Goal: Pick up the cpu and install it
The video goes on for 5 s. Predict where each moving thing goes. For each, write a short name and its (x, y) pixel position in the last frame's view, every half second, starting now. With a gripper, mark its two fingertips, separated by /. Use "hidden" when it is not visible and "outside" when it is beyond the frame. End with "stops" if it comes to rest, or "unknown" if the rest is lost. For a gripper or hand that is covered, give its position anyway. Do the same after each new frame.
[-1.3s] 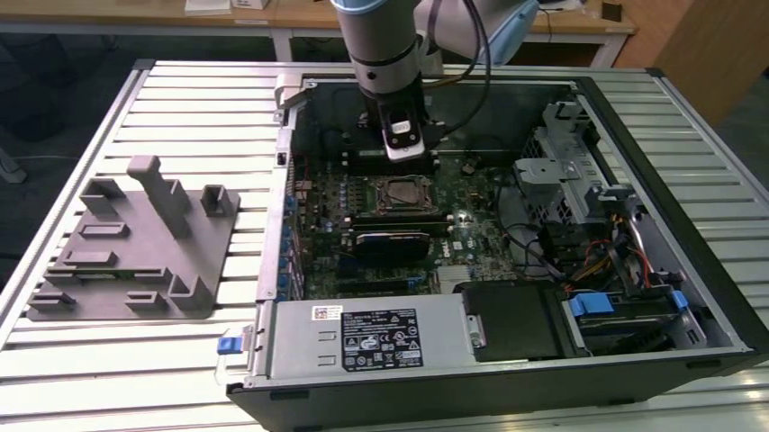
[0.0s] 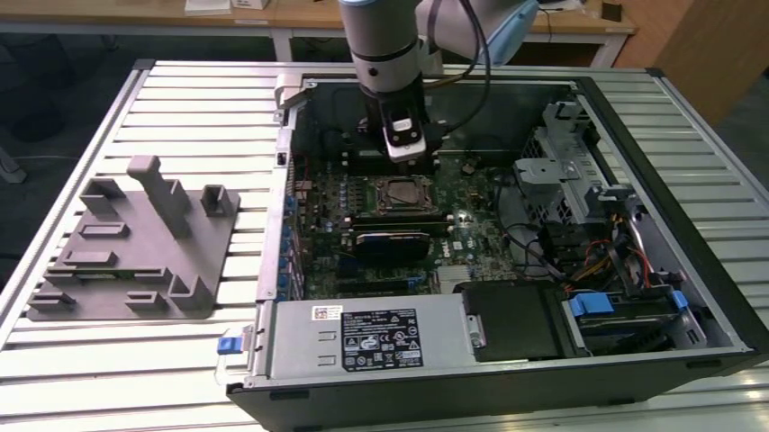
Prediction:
gripper: (408, 169)/(407, 169) (403, 174)/(403, 174) (396, 176)/(396, 176) stops

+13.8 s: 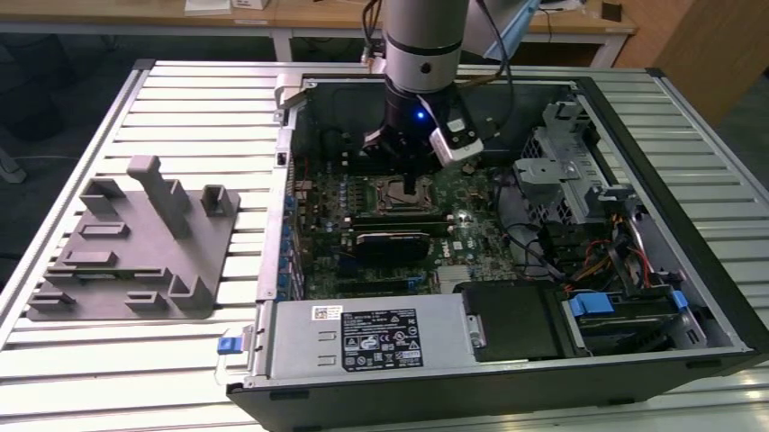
gripper: (408, 190)/(408, 190) (409, 194)/(408, 194) (409, 197)/(409, 197) (409, 200)/(408, 200) (408, 202)/(408, 202) (406, 204)/(405, 204) (403, 204)/(402, 204) (401, 204)/(400, 204) (397, 205)/(397, 205) (394, 207)/(394, 207) (392, 209)/(392, 209)

